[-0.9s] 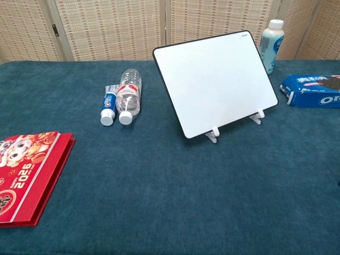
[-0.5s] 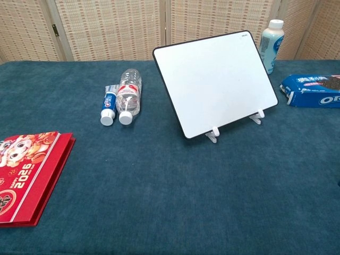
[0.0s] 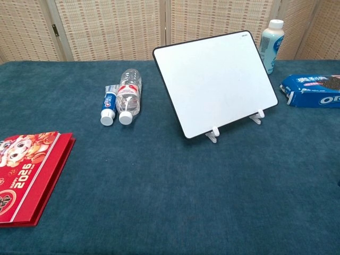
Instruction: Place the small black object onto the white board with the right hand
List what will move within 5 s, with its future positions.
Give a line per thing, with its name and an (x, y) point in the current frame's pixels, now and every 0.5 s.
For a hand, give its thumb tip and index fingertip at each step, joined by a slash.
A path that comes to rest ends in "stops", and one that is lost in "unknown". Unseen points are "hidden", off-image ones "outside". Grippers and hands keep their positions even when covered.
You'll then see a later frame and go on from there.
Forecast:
black and blue whiteboard eraser: hidden hidden hidden hidden hidden hidden (328, 128) (239, 88) (226, 84) stops
right robot hand: outside outside outside outside outside outside (339, 126)/(324, 101) (248, 97)/(240, 73) (237, 93)/(225, 64) (250, 97)/(230, 47) (257, 99)/(233, 36)

